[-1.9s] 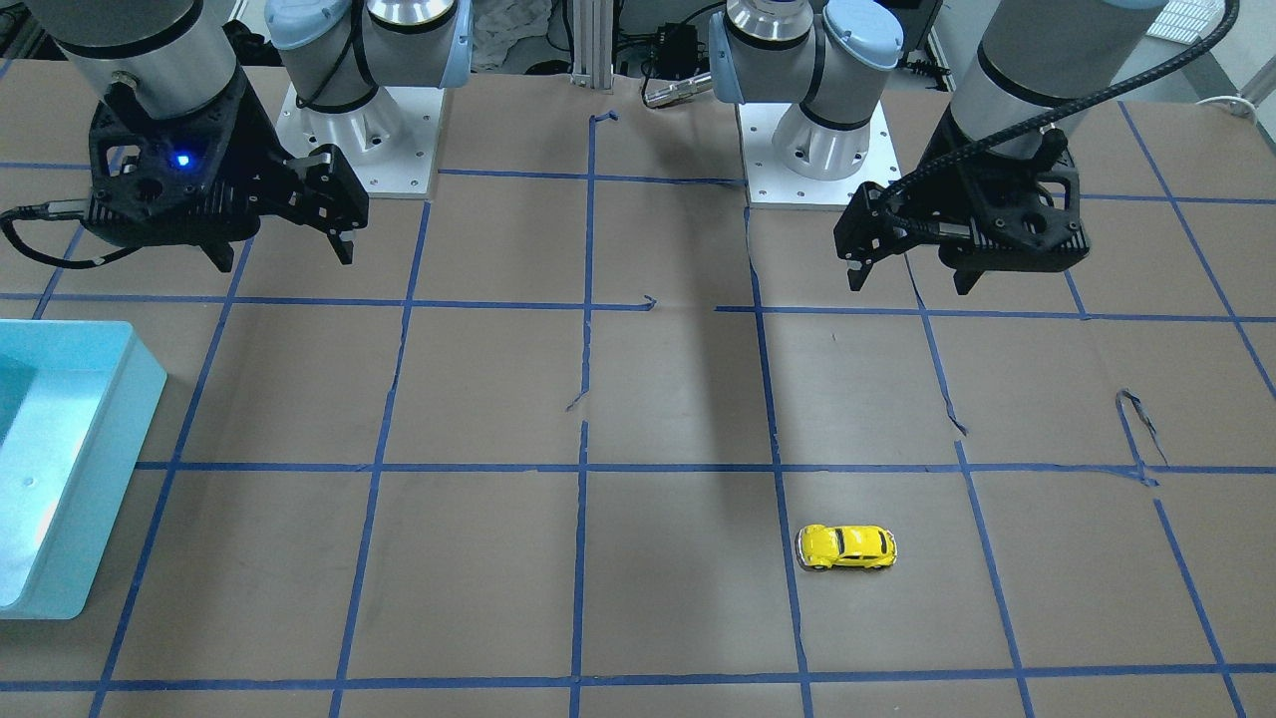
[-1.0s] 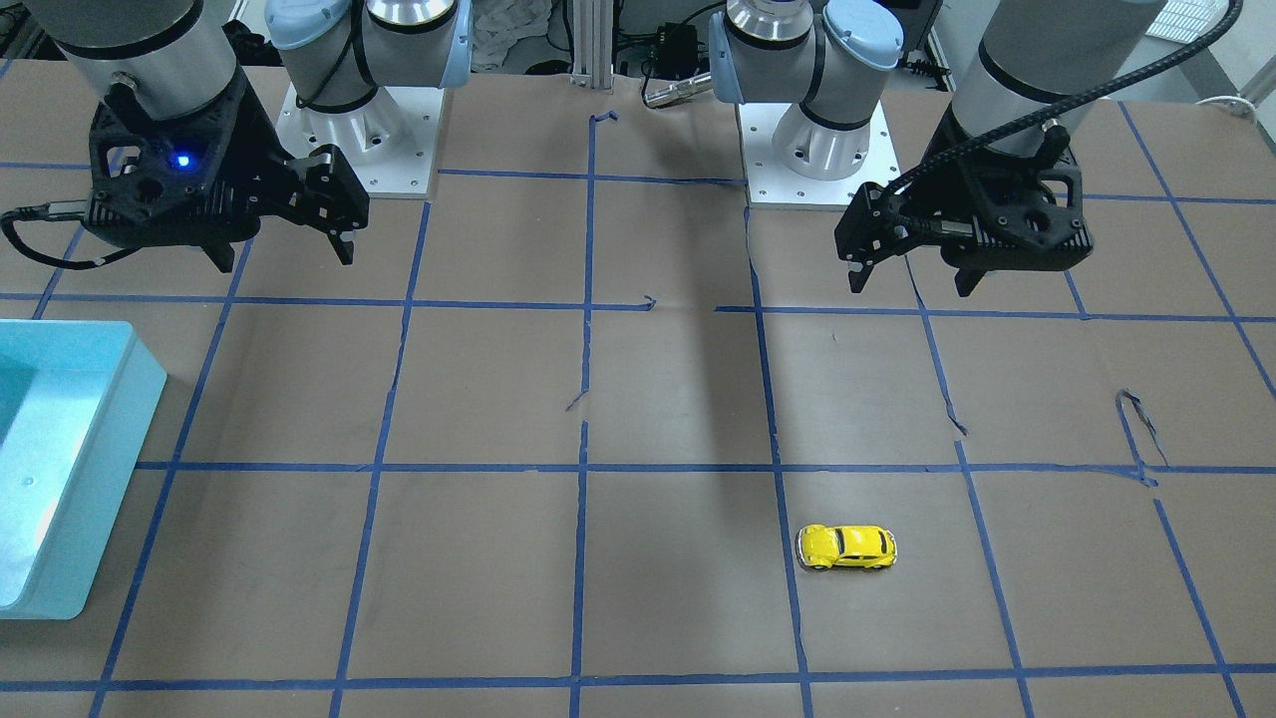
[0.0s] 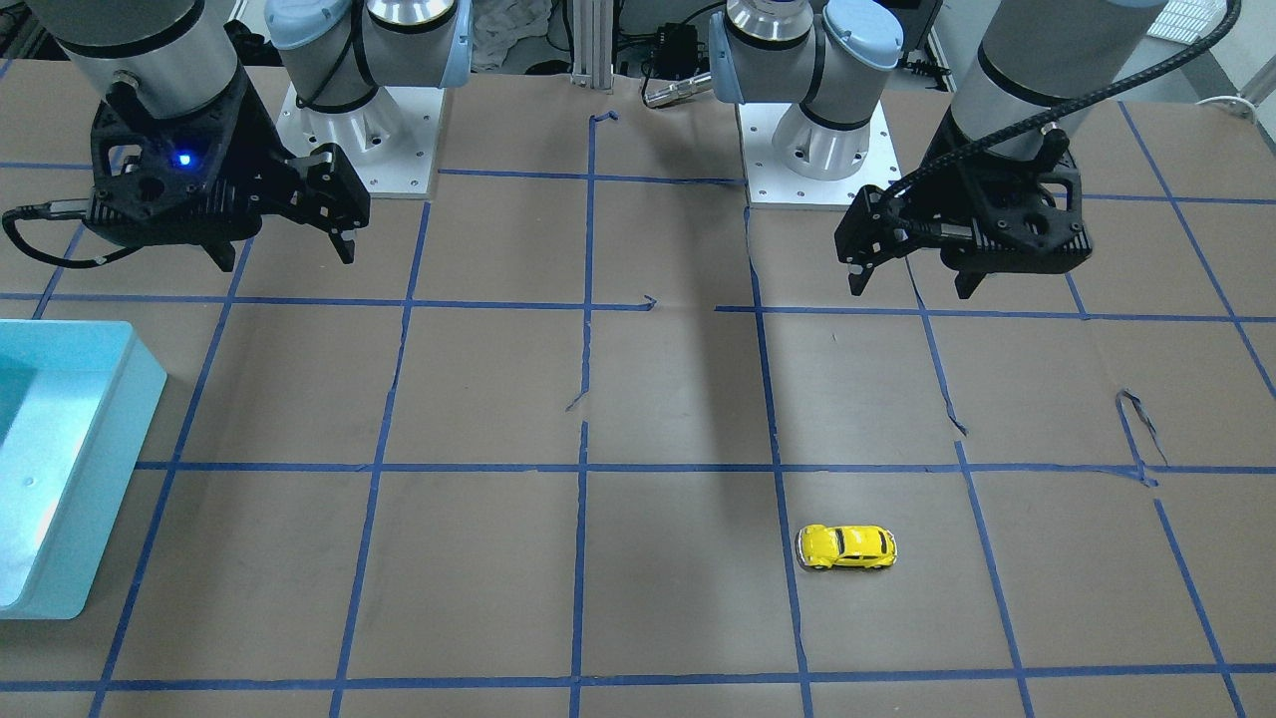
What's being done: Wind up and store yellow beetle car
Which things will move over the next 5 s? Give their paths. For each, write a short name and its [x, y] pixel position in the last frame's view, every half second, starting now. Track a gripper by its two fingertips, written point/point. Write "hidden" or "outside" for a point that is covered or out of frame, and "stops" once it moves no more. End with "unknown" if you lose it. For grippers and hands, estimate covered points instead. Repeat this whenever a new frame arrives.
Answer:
robot's left gripper: [950, 294]/[857, 292] [950, 293]/[857, 290] [951, 293]/[858, 290] [952, 293]/[859, 290] [964, 321]/[872, 323] [948, 331]/[889, 374] [923, 363]/[904, 431] [900, 427]/[900, 503] [884, 479]/[888, 554] [864, 495]/[870, 568] [858, 504]/[865, 575]

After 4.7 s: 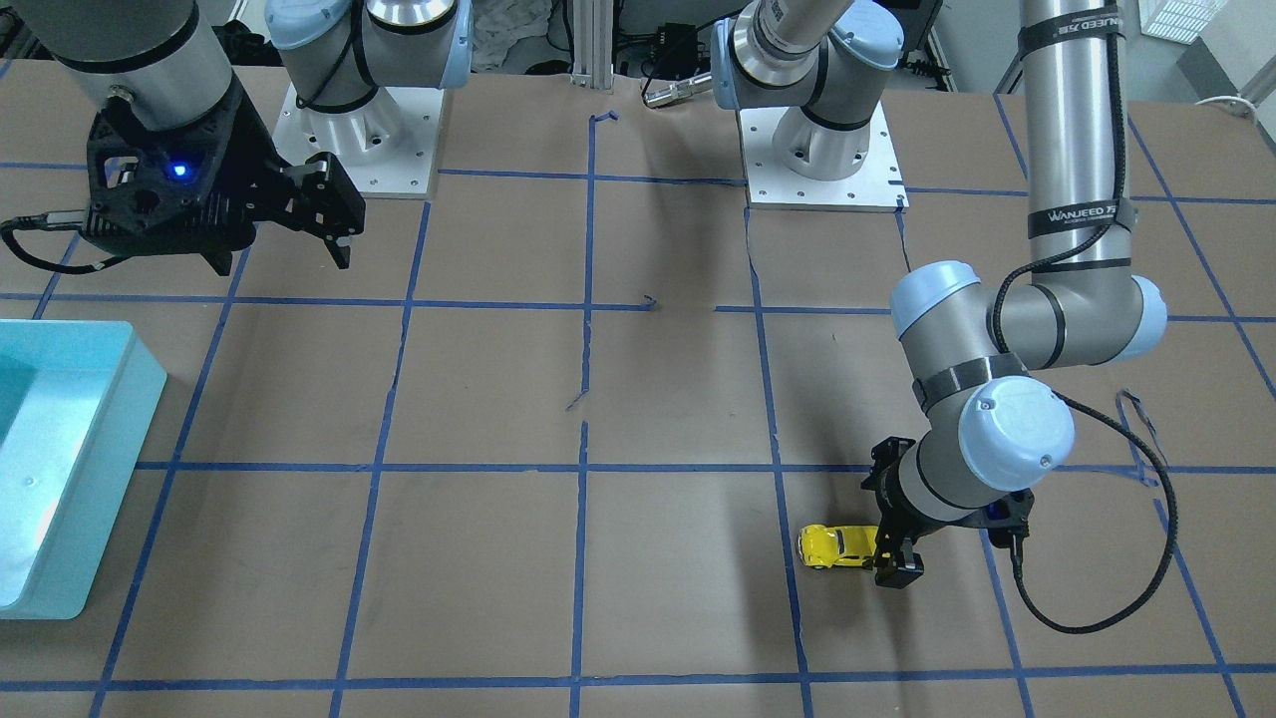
yellow beetle toy car: [847, 546] [847, 546] [847, 546] [836, 542] [826, 538] [816, 533] [807, 528] [799, 522] stops
robot's left gripper: [861, 500]/[867, 573] [856, 506]/[863, 574] [851, 511]/[858, 579] [837, 533]/[841, 568] [826, 533]/[831, 568] [809, 527]/[813, 562] [805, 521]/[809, 556] [799, 515]/[803, 549] stops

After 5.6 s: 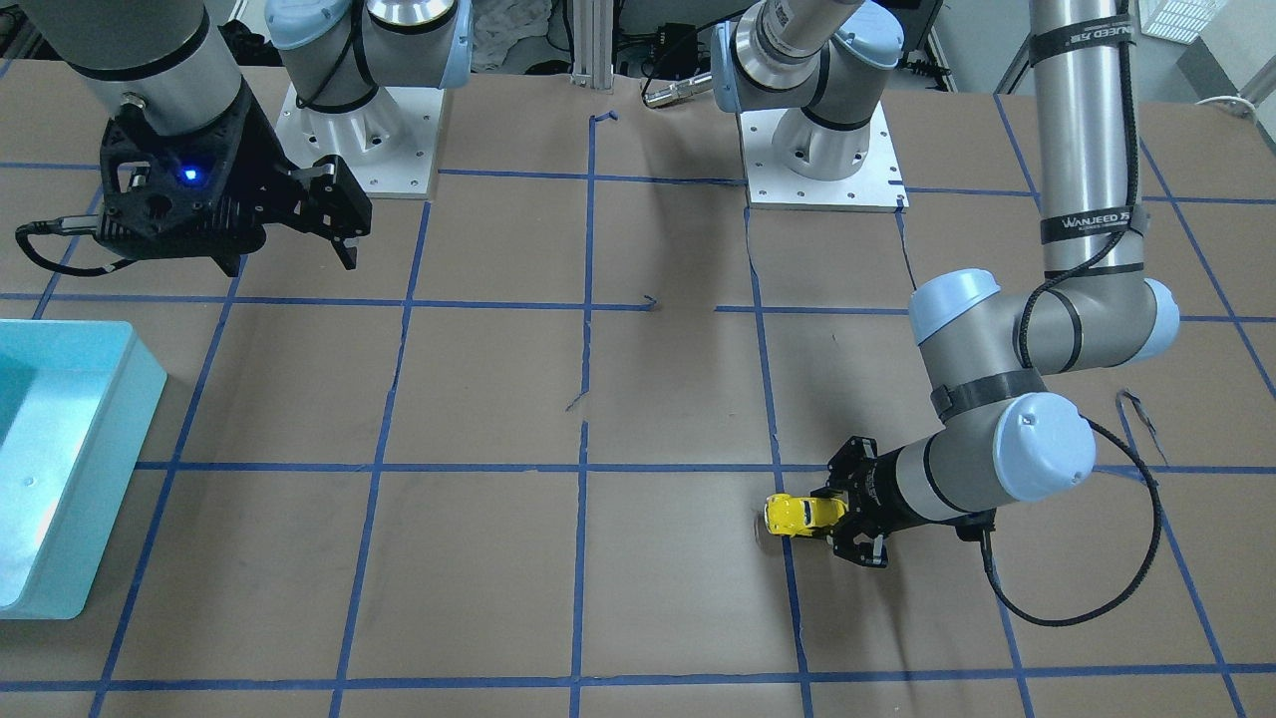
yellow beetle toy car: [811, 517] [827, 518] [843, 519] [859, 519] [875, 519] [844, 516] [781, 513] [601, 501] [433, 491] [344, 487] [329, 487]
robot's left gripper: [809, 509]/[813, 544] [817, 510]/[819, 544] [840, 511]/[843, 545] [866, 511]/[869, 545] [878, 512]/[881, 545] [879, 509]/[886, 552] [893, 492]/[905, 561] [982, 467]/[965, 533] [1024, 420]/[971, 468] [1016, 392]/[952, 431] [991, 363]/[910, 383]
robot's right gripper: [347, 260]/[242, 267] [345, 258]/[239, 264] [345, 257]/[239, 263] [345, 256]/[239, 262] [342, 258]/[236, 264] [342, 259]/[235, 265] [342, 259]/[236, 264] [343, 258]/[237, 264] [341, 265]/[234, 269] [353, 274]/[251, 279] [378, 314]/[285, 334]

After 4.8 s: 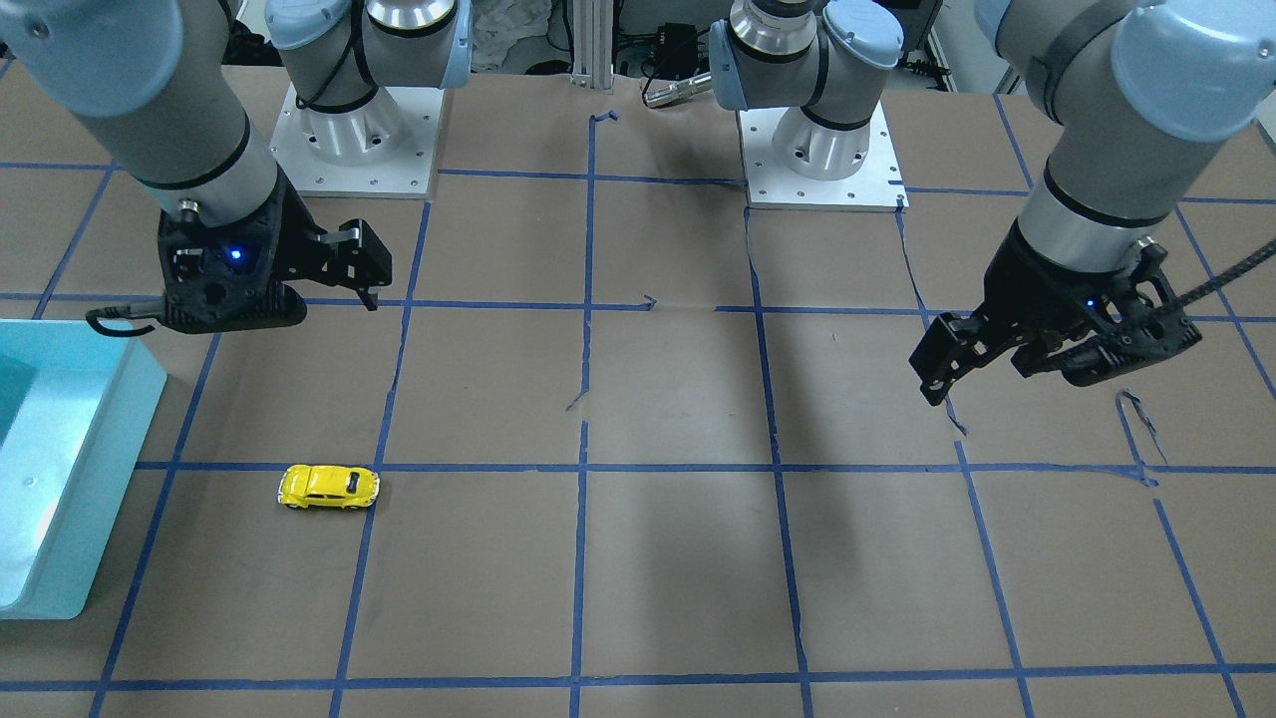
yellow beetle toy car: [329, 487] [329, 487] [329, 487] [329, 487] [329, 487] [329, 487] [329, 487] [290, 487] [249, 487] [182, 477] [85, 457]
robot's left gripper: [1008, 374]/[931, 400] [950, 346]/[866, 359] [918, 337]/[835, 344] [916, 329]/[832, 335] [916, 316]/[829, 314] [917, 301]/[830, 298] stops
robot's right gripper: [368, 298]/[271, 307] [387, 325]/[312, 374] [380, 378]/[341, 444] [364, 402]/[343, 470] [351, 421]/[337, 489] [318, 437]/[304, 502] [333, 446]/[316, 505] [330, 463]/[320, 496] [291, 474]/[279, 508] [142, 456]/[124, 491] [4, 433]/outside

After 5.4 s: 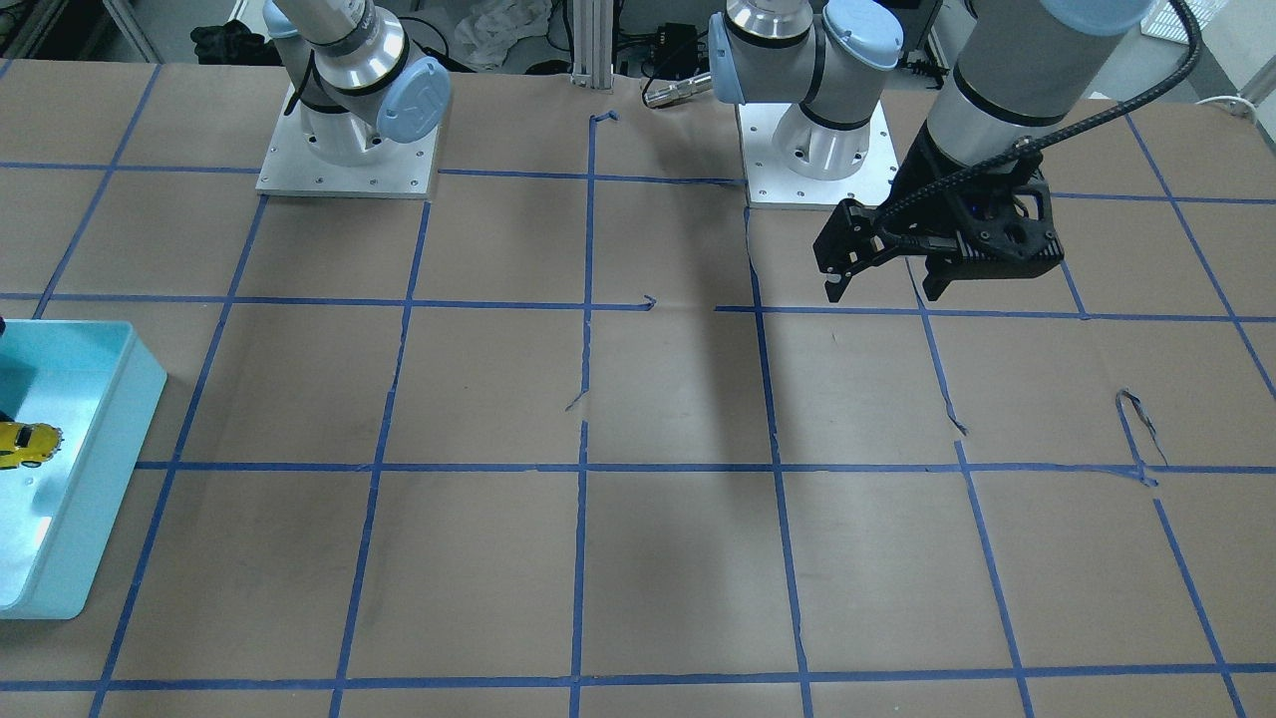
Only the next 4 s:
robot's right gripper: [0, 426]/outside [32, 425]/[20, 457] [10, 377]/outside outside [98, 234]/[0, 304] [270, 250]/[167, 297] [314, 283]/[207, 298] [314, 301]/[209, 296] [360, 307]/[259, 299]

